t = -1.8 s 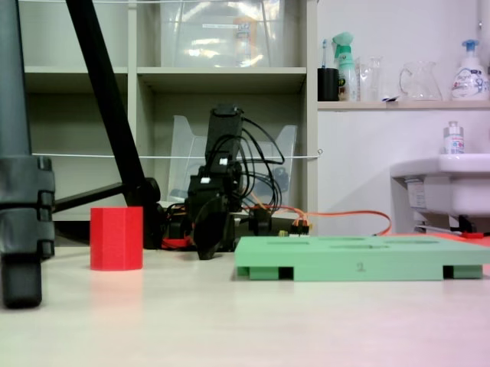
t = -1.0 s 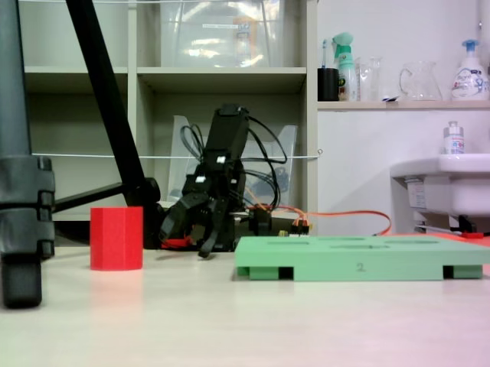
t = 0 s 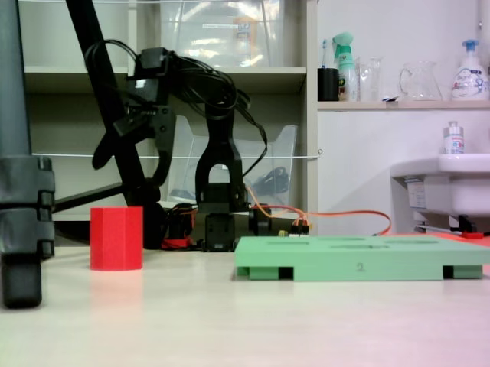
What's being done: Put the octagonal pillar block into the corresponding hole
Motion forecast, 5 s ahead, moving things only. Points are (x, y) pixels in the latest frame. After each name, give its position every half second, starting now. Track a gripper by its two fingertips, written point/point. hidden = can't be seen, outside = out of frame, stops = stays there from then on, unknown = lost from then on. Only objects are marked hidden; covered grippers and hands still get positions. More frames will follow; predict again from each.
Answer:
red octagonal block: (116, 239) (116, 239) (116, 239) (127, 236) (138, 233) (262, 204) (377, 187) (411, 201) (410, 204) (408, 211) (408, 217)
gripper: (99, 177)/(149, 181) (93, 211)/(146, 212) (88, 227)/(141, 227) (99, 246)/(148, 244) (120, 218)/(163, 216) (230, 149)/(271, 143) (355, 186)/(395, 171) (387, 196)/(426, 178) (384, 200)/(424, 182) (379, 213)/(420, 197) (381, 219)/(422, 203)

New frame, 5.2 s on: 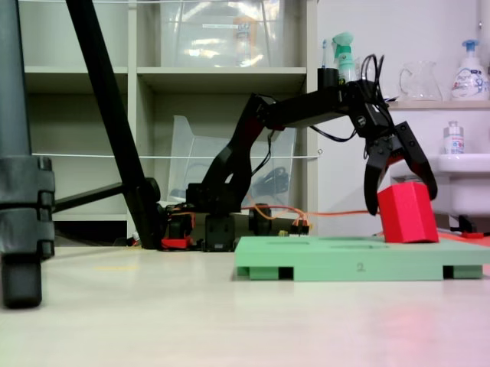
red octagonal block: (409, 217) (409, 217) (409, 217) (410, 217) (410, 217) (411, 214) (413, 213) (416, 213) (409, 231) (409, 233) (411, 236)
gripper: (382, 219)/(423, 202) (382, 218)/(423, 202) (381, 219)/(422, 203) (382, 219)/(423, 203) (381, 221)/(423, 205) (386, 225)/(429, 208) (391, 224)/(433, 209) (386, 223)/(428, 209) (379, 229)/(422, 217) (349, 170)/(395, 158) (204, 29)/(244, 48)

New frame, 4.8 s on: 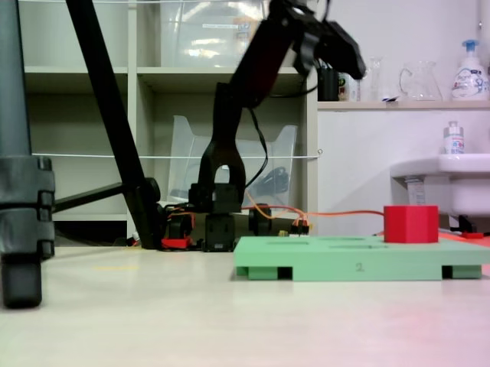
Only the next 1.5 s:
gripper: (302, 61)/(337, 65) (151, 89)/(184, 108) (183, 177)/(188, 209) (193, 241)/(200, 263)

